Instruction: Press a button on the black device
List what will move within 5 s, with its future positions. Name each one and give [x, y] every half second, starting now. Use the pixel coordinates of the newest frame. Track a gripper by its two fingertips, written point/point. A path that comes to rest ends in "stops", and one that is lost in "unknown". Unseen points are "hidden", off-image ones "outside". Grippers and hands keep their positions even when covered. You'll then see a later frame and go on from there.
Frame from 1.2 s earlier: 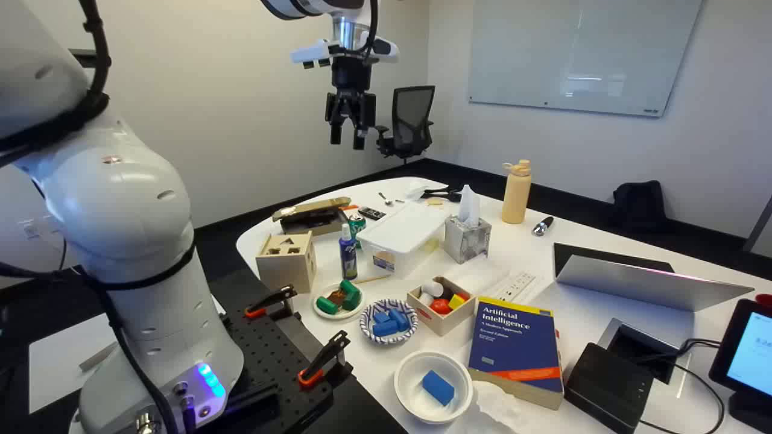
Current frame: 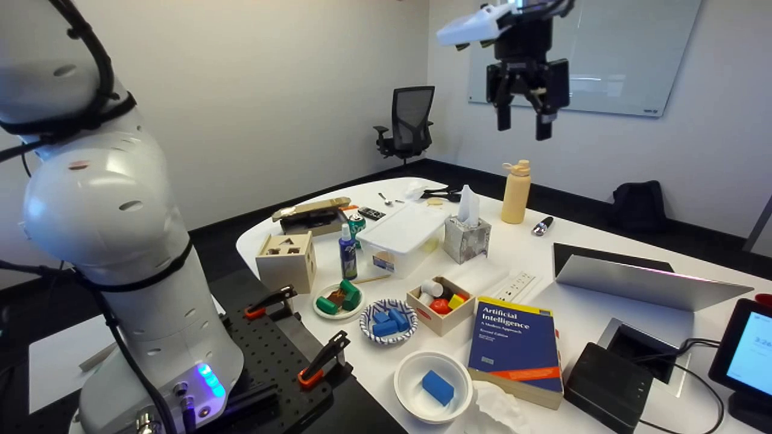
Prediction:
gripper: [543, 137]/[505, 129] [600, 232]/[559, 211] [635, 308]/[592, 278] [619, 352]/[580, 319] [608, 362]/[587, 345] [598, 350]/[597, 349] [588, 360]/[587, 359] [585, 362]/[585, 361] [593, 355]/[593, 355] [636, 272]/[636, 271] [591, 203]/[577, 196]

